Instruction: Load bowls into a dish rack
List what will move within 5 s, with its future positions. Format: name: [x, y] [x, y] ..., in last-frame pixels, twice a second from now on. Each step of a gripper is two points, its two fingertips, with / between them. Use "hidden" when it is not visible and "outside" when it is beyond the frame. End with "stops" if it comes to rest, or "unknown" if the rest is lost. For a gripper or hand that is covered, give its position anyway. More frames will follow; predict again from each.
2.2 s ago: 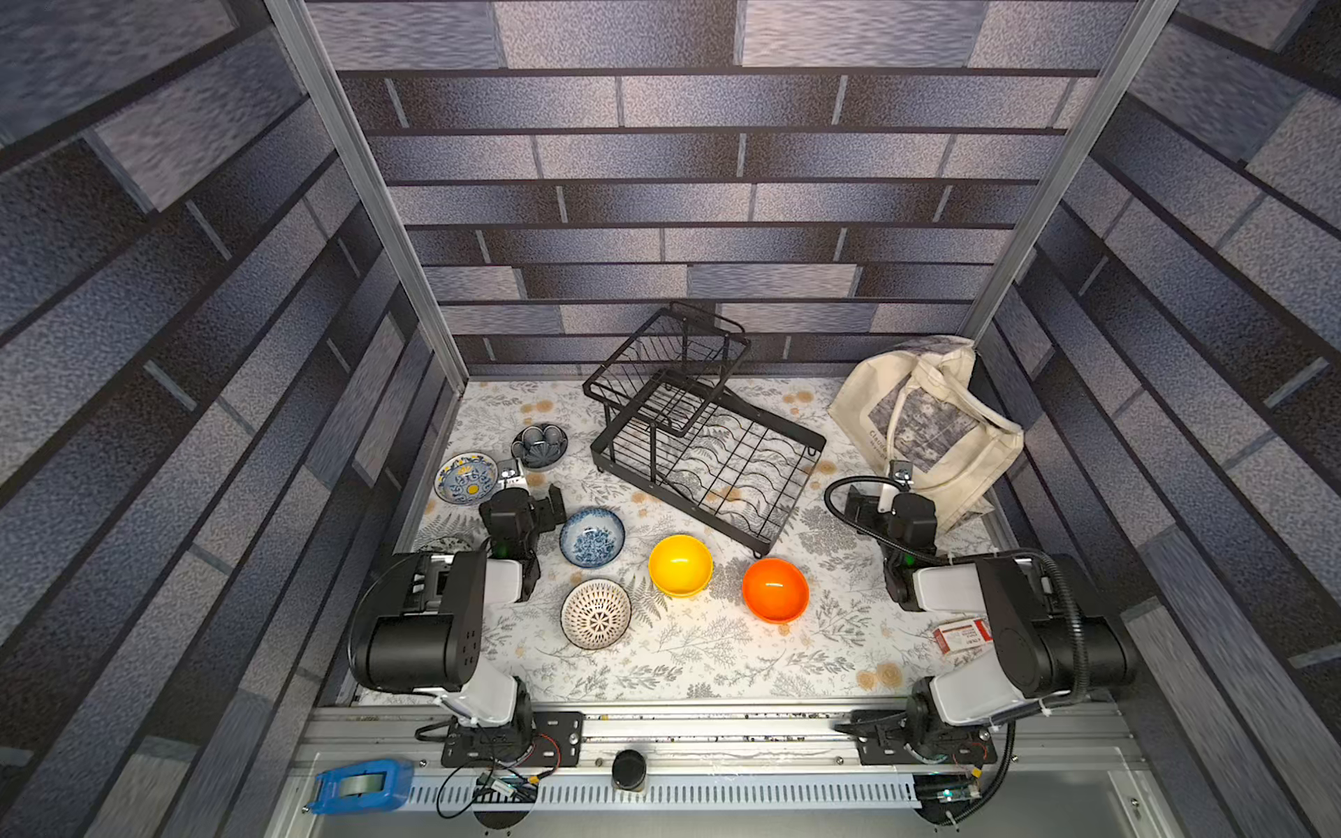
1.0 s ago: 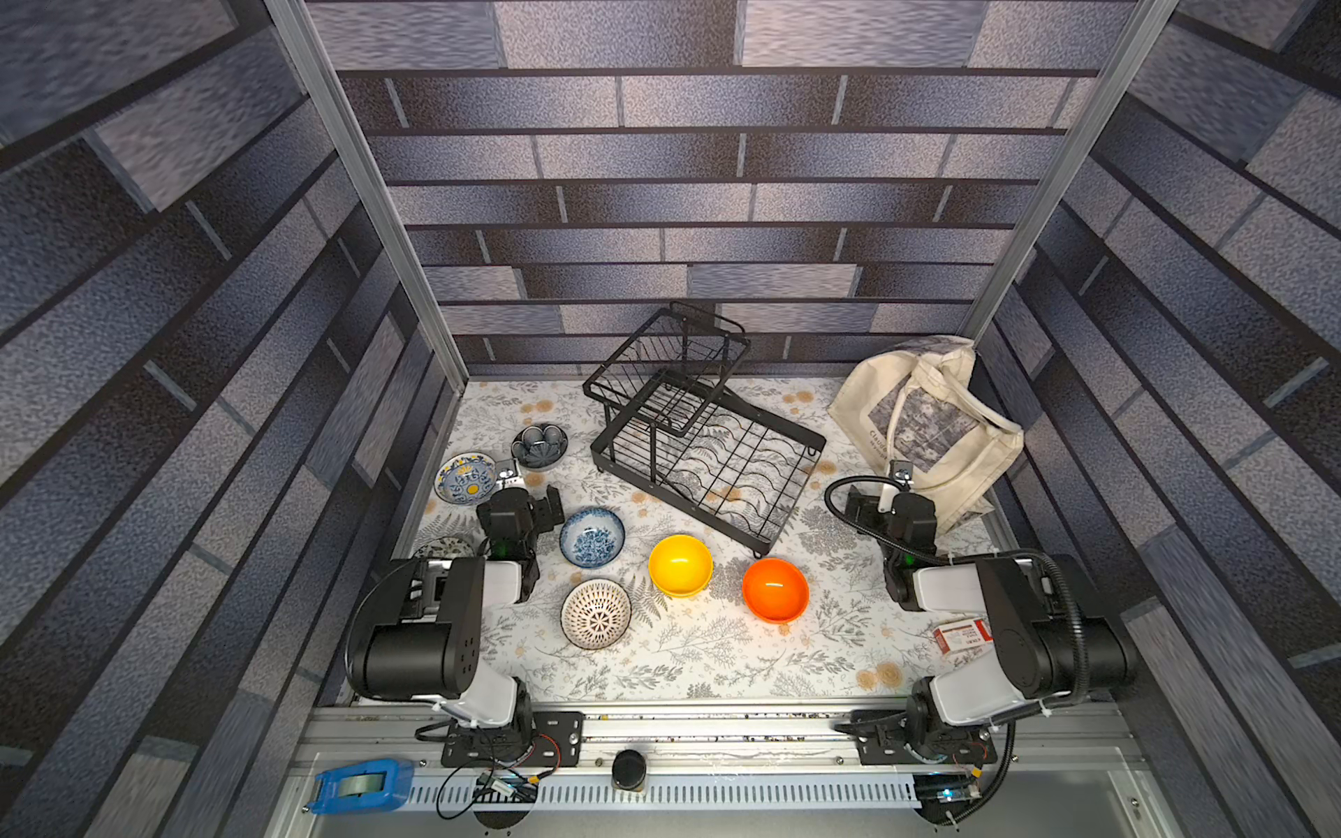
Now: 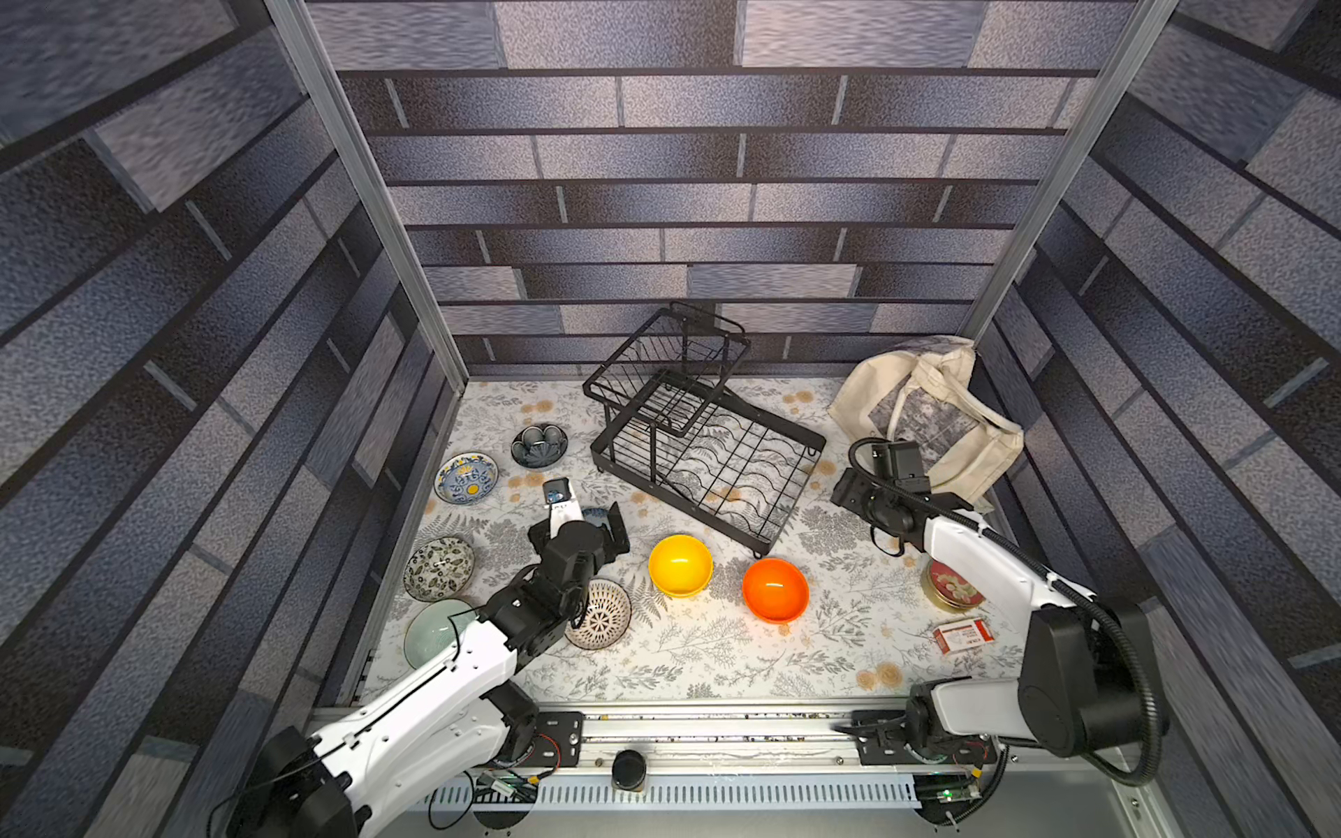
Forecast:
orange bowl: [775, 589] [775, 589] [775, 589] [775, 589] [775, 589] [775, 589] [775, 589] [775, 589] [775, 589] [777, 587] [780, 541]
robot's left gripper: [562, 516]/[616, 507] [601, 507]/[656, 513] [576, 520]/[629, 510] [564, 532]/[614, 514] [564, 533]/[614, 515] [574, 529]/[624, 513] [587, 526]/[638, 513] [632, 523]/[684, 516] [675, 529]/[727, 526] [684, 535]/[735, 529] [686, 537]/[736, 530]
robot's right gripper: [835, 487]/[873, 507] [787, 497]/[812, 508] [795, 491]/[799, 492] [790, 466]/[792, 467] [786, 441]/[788, 441] [804, 437]/[806, 436] [811, 436]/[822, 435] [813, 457]/[862, 468] [797, 560]/[834, 568] [793, 578]/[812, 582] [798, 565]/[802, 566]

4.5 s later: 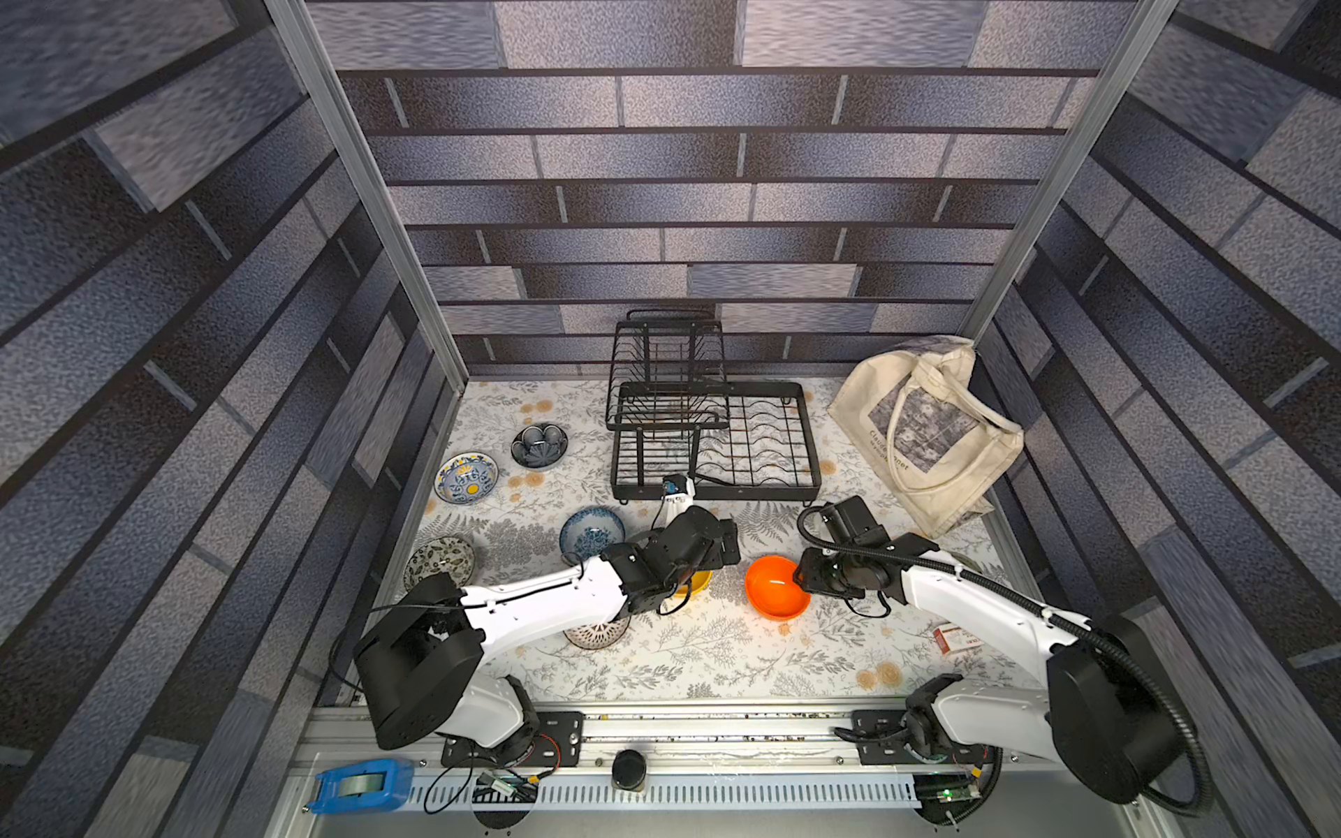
orange bowl: [777, 587] [780, 541] [783, 502] [788, 488] [789, 487] [798, 473] [804, 462] [816, 469] [823, 469] [822, 455] [807, 433]
robot's left gripper: [684, 535]/[735, 529] [686, 537]/[736, 530] [717, 511]/[762, 502] [753, 496]/[774, 491] [759, 495]/[762, 494] [765, 478]/[768, 477] [774, 461]/[778, 461] [789, 463]/[793, 463] [785, 469]/[789, 469] [742, 467]/[796, 460] [661, 484]/[718, 476]
robot's right gripper: [793, 578]/[812, 582] [798, 565]/[802, 566] [809, 497]/[813, 497] [815, 487]/[818, 487] [806, 488]/[814, 488] [807, 461]/[838, 473] [815, 431]/[843, 476] [820, 434]/[825, 476] [818, 443]/[818, 448] [831, 426]/[831, 429] [806, 408]/[806, 411]

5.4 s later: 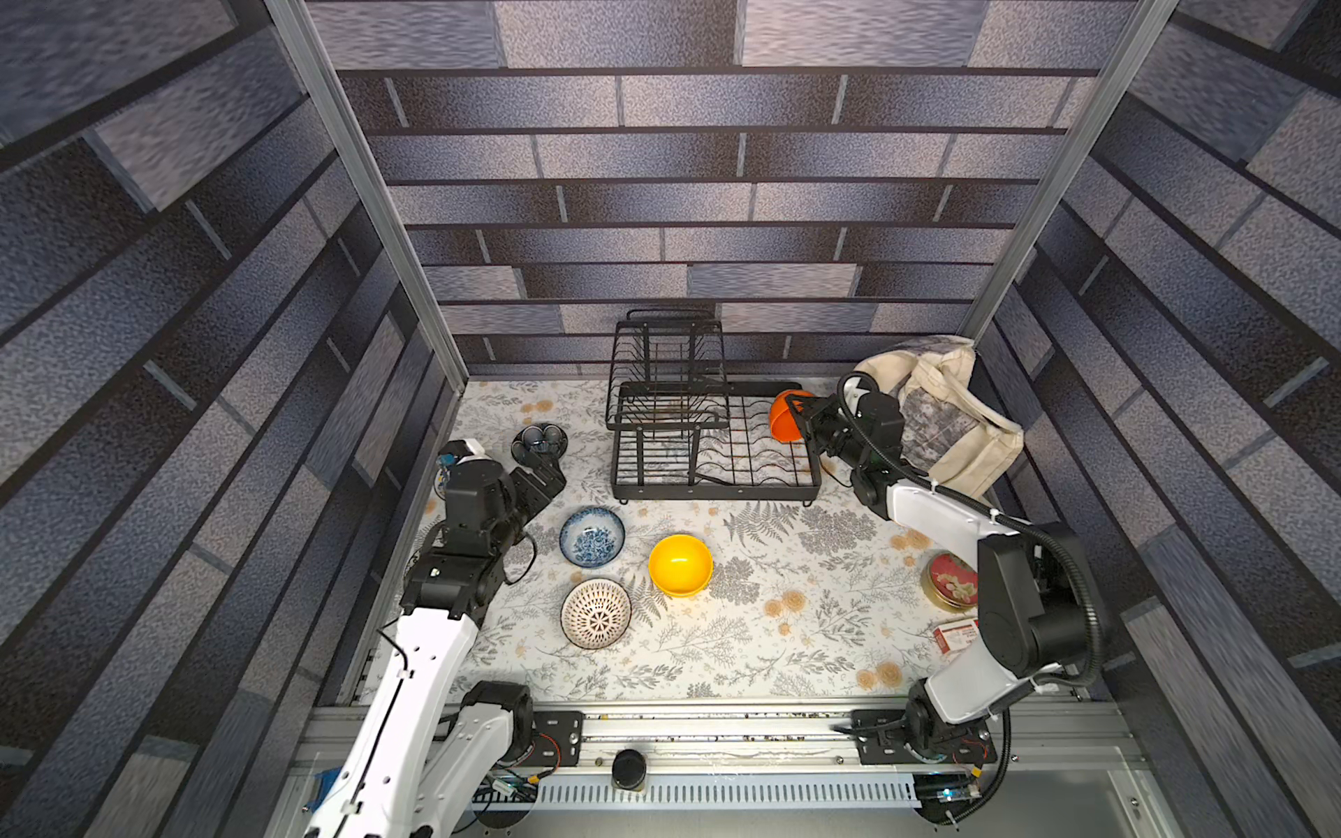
orange bowl: [790, 417] [746, 406] [730, 402] [719, 396] [719, 394] [721, 394] [721, 392] [719, 392] [716, 392] stops
robot's left gripper: [519, 494]/[558, 458] [561, 485]/[581, 445] [585, 466]/[601, 426] stops
robot's right gripper: [785, 398]/[786, 400] [742, 386]/[743, 389] [728, 382]/[728, 384] [719, 377]/[719, 379] [723, 376]/[722, 378] [724, 381]/[723, 382] [723, 377]/[723, 379] [720, 379]/[719, 381] [714, 377]/[714, 379] [713, 378]/[713, 381] [704, 391]/[703, 395]

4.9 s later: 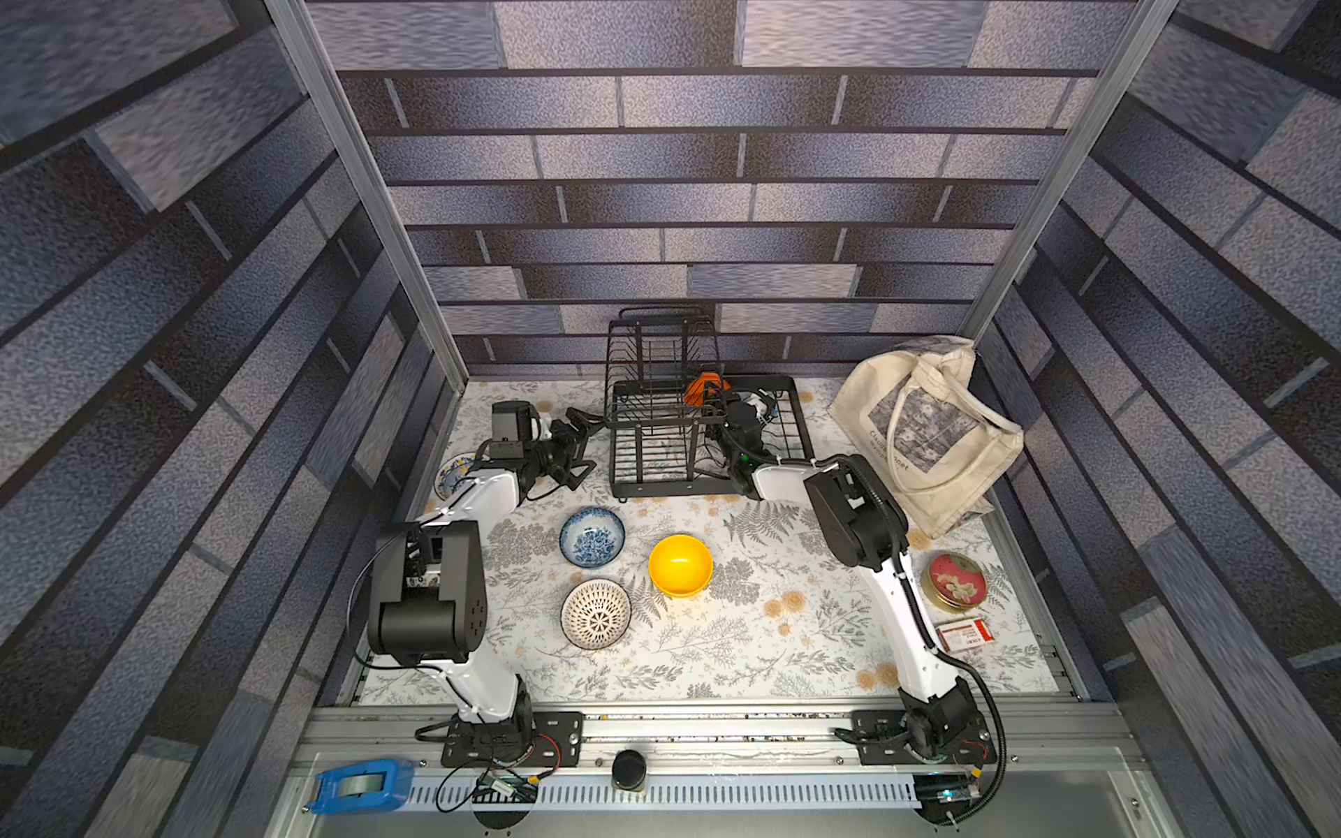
robot's left gripper: [594, 462]/[606, 421] [595, 462]/[607, 421] [595, 462]/[607, 422] [595, 462]/[607, 422] [595, 463]/[607, 422] [594, 463]/[606, 422] [577, 463]/[588, 422] [562, 464]/[581, 423] [590, 524]/[631, 499] [598, 543]/[648, 528] [588, 547]/[639, 530]
robot's right gripper: [706, 384]/[705, 389] [703, 391]/[703, 396] [704, 390]/[703, 400] [704, 389]/[704, 408] [711, 388]/[712, 415] [716, 379]/[718, 416] [744, 369]/[751, 409] [775, 385]/[810, 417] [760, 471]/[804, 488] [708, 554]/[741, 558] [695, 552]/[713, 553]

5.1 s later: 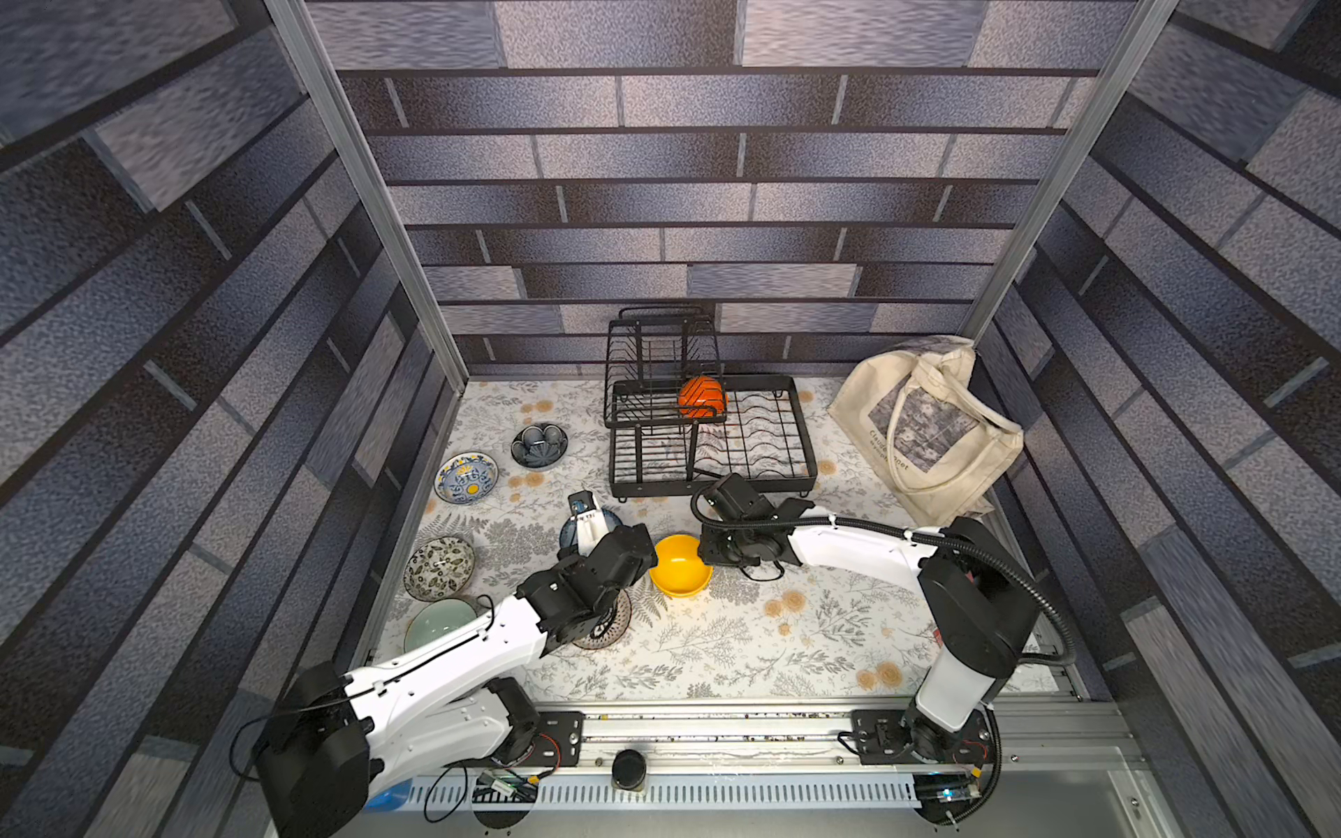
yellow bowl: [679, 564] [711, 538] [749, 510] [774, 495] [782, 501] [790, 507] [789, 507] [788, 507] [775, 498] [785, 487] [815, 487]
robot's left gripper: [591, 546]/[643, 530] [599, 536]/[650, 521] [647, 507]/[696, 502] [711, 498]/[761, 493] [738, 506]/[763, 504] [754, 505]/[760, 504] [756, 506]/[763, 506] [754, 507]/[758, 507] [733, 510]/[737, 509] [757, 478]/[761, 478] [785, 472]/[788, 473]
robot's right gripper: [697, 553]/[711, 554] [718, 550]/[722, 550] [777, 516]/[780, 517] [807, 496]/[810, 496] [814, 502]/[817, 502] [814, 506]/[817, 507] [811, 507]/[815, 508] [803, 501]/[817, 504] [806, 492]/[829, 503] [824, 450]/[849, 495] [848, 440]/[848, 495]

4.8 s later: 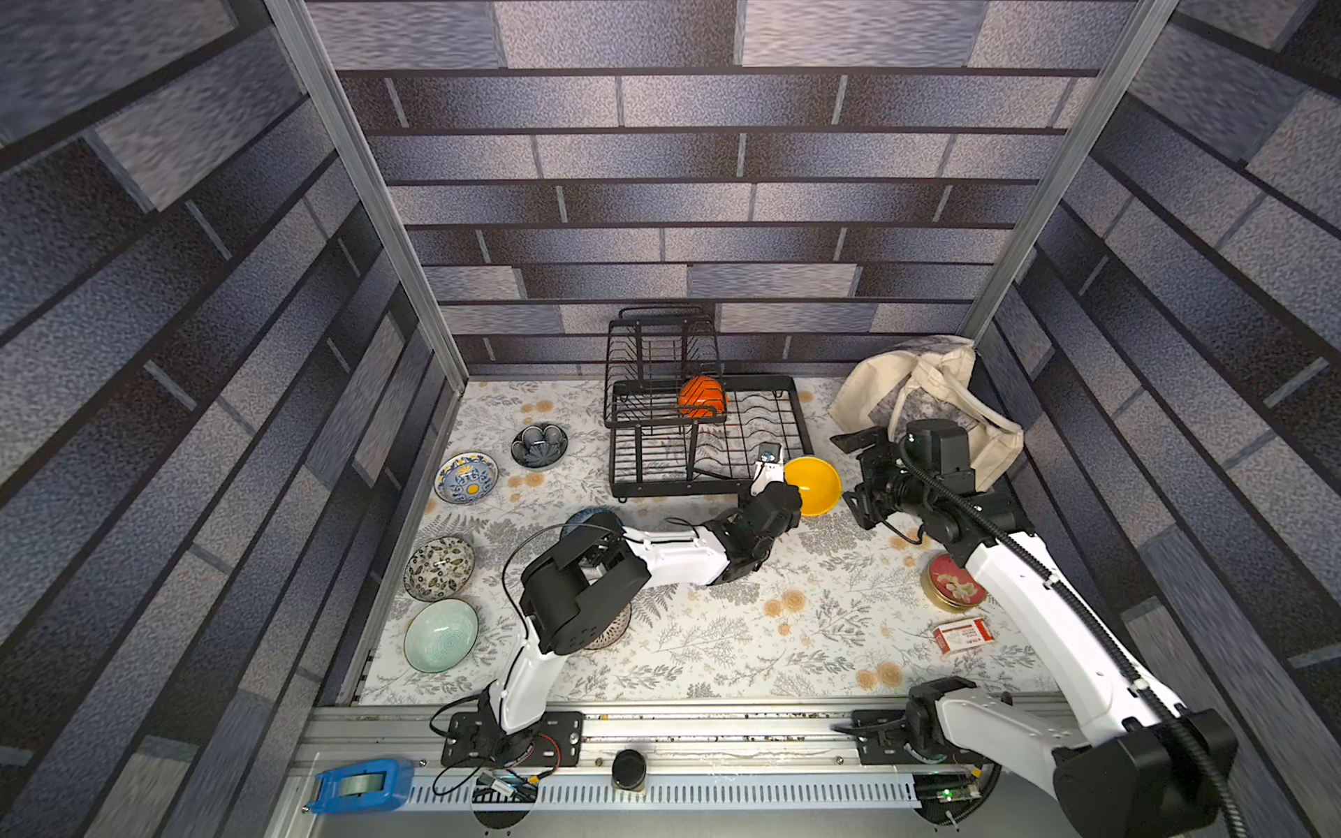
yellow bowl: [809, 486] [826, 488] [823, 481] [817, 459] [825, 438] [820, 424] [797, 420] [773, 417] [735, 410] [715, 409] [700, 409]
robot's left gripper: [778, 475]/[782, 475] [796, 472]/[800, 473] [794, 469]/[798, 470] [780, 464]/[805, 470] [758, 462]/[810, 471] [755, 468]/[807, 478] [712, 477]/[767, 484] [547, 491]/[587, 461] [574, 485]/[593, 445] [592, 466]/[609, 427] [595, 469]/[611, 430]
robot's right gripper: [833, 439]/[844, 493] [847, 433]/[841, 486] [838, 440]/[834, 463] [825, 425]/[824, 429] [830, 404]/[830, 407] [825, 399]/[826, 402] [798, 407]/[799, 409] [767, 397]/[767, 399] [730, 388]/[730, 391] [712, 391]/[712, 393] [700, 389]/[699, 391]

